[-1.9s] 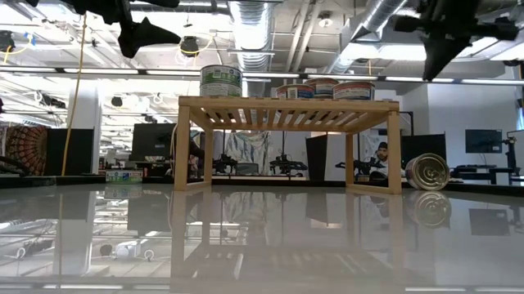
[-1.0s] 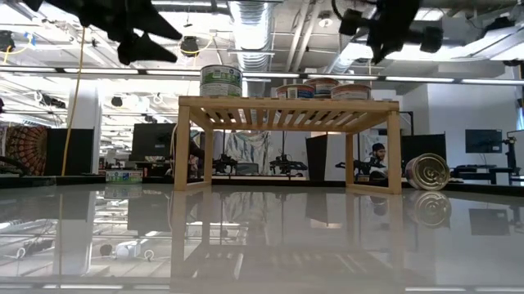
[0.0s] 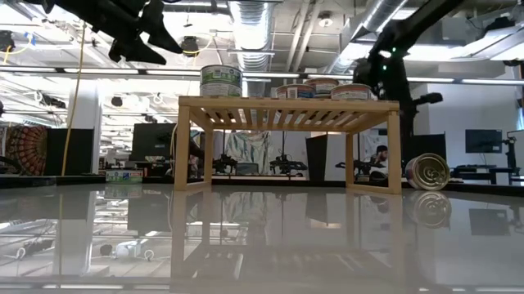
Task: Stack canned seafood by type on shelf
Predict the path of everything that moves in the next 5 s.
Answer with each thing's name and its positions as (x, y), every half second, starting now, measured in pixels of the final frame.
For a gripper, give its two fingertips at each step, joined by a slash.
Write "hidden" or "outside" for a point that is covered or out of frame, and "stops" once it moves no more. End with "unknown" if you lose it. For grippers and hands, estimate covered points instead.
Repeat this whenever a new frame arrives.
blue and pink salmon can: (427, 172) (427, 172) (428, 172) (431, 172) (441, 172) (439, 172) (443, 172) stops
left gripper: (166, 63)/(183, 51) (166, 65)/(183, 51) (167, 65)/(183, 50) (168, 65)/(184, 50) (170, 66)/(184, 49) (171, 67)/(185, 49) (174, 68)/(186, 49) (178, 69)/(188, 50) (169, 71)/(178, 54) stops
right gripper: (396, 144)/(400, 144) (392, 158)/(396, 158) (399, 163)/(404, 163) (412, 164)/(416, 164) (428, 142)/(432, 141) (432, 97)/(436, 97) (444, 74)/(447, 73) (479, 76)/(484, 76) (478, 105)/(483, 105) (450, 114)/(453, 114) (442, 141)/(446, 141)

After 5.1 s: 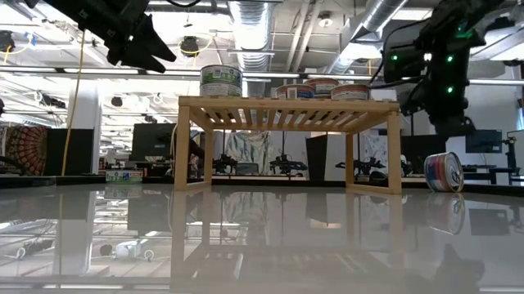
blue and pink salmon can: (444, 172) (453, 172) (463, 172) (470, 172) (477, 173) (499, 172) (515, 171) (522, 171) stops
left gripper: (165, 71)/(176, 59) (164, 71)/(175, 60) (164, 71)/(175, 61) (165, 71)/(175, 61) (163, 71)/(175, 62) (161, 70)/(174, 63) (161, 71)/(174, 63) (161, 72)/(174, 62) (161, 73)/(174, 63) (158, 75)/(173, 66) (154, 80)/(169, 70)
right gripper: (442, 147)/(445, 147) (452, 159)/(455, 158) (452, 141)/(456, 140) (449, 120)/(452, 120) (462, 156)/(466, 156) (479, 164)/(483, 163) (472, 137)/(476, 136) (450, 98)/(454, 98) (453, 107)/(457, 106) (484, 130)/(512, 112) (520, 152)/(522, 129)

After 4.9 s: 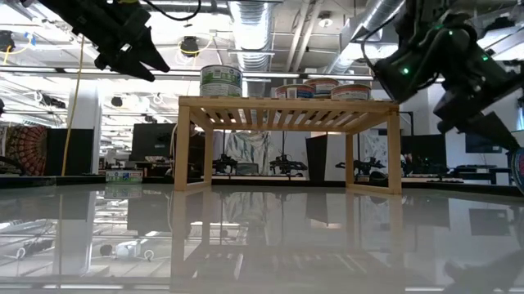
blue and pink salmon can: (522, 171) (522, 171) (522, 170) (413, 106) (291, 51) (330, 28) (350, 67) (343, 71) stops
right gripper: (520, 150)/(522, 127) (522, 158)/(522, 137) (515, 155)/(522, 137) (405, 88)/(411, 80) (314, 50)/(292, 26) (349, 29)/(331, 9) (367, 66)/(349, 49) (359, 70)/(342, 54) stops

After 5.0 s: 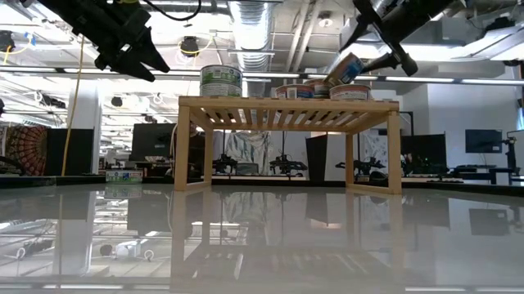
left gripper: (154, 80)/(169, 70) (154, 80)/(169, 70) (154, 80)/(169, 70) (154, 80)/(169, 70) (154, 80)/(169, 70) (154, 80)/(169, 70) (154, 80)/(169, 70) (151, 84)/(165, 76) (151, 84)/(165, 76) (150, 85)/(165, 77) (146, 89)/(161, 80)
right gripper: (359, 73)/(339, 52) (357, 74)/(336, 47) (368, 85)/(343, 63) (367, 76)/(344, 46) (372, 81)/(349, 50) (368, 85)/(344, 56) (364, 88)/(339, 62) (349, 56)/(335, 19) (316, 37)/(303, 8) (305, 55)/(280, 45) (324, 74)/(302, 78)

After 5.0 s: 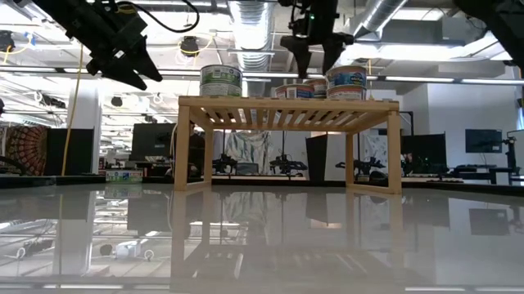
pink-banded salmon can: (320, 87) (324, 88) (326, 89) (328, 91) stops
left gripper: (146, 89)/(161, 80) (146, 89)/(161, 80) (145, 89)/(161, 81) (145, 90)/(160, 82) (144, 91)/(160, 82) (144, 91)/(160, 82) (144, 92)/(158, 82) (142, 95)/(154, 81) (139, 97)/(153, 84) (130, 106)/(153, 95) (49, 116)/(79, 118)
right gripper: (324, 74)/(302, 78) (334, 76)/(311, 80) (338, 77)/(314, 82) (340, 79)/(316, 83) (343, 80)/(318, 85) (342, 70)/(317, 75) (338, 53)/(310, 52) (339, 34)/(304, 25) (376, 61)/(339, 59) outside (512, 133)/(522, 159)

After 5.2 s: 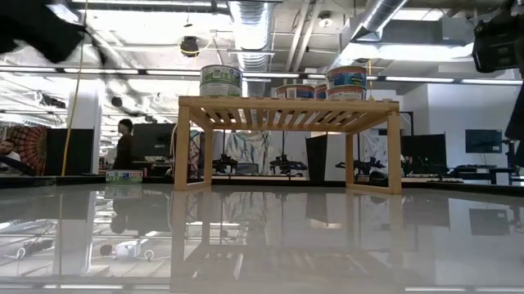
blue wild pink salmon can: hidden hidden hidden hidden (160, 183) (173, 183) (173, 183) (173, 183) (173, 183) (170, 183) (167, 182)
left gripper: outside outside outside outside (170, 99)/(184, 57) (105, 113)/(122, 88) (102, 135)/(116, 120) (113, 150)/(124, 129) (113, 154)/(126, 131) stops
right gripper: (505, 136)/(520, 166) (482, 126)/(499, 160) (469, 119)/(486, 157) (470, 119)/(485, 156) (464, 118)/(474, 133) (419, 123)/(401, 52) (325, 155)/(271, 102) (245, 174)/(185, 119) (228, 180)/(183, 141) (225, 177)/(195, 150) (220, 172)/(205, 156)

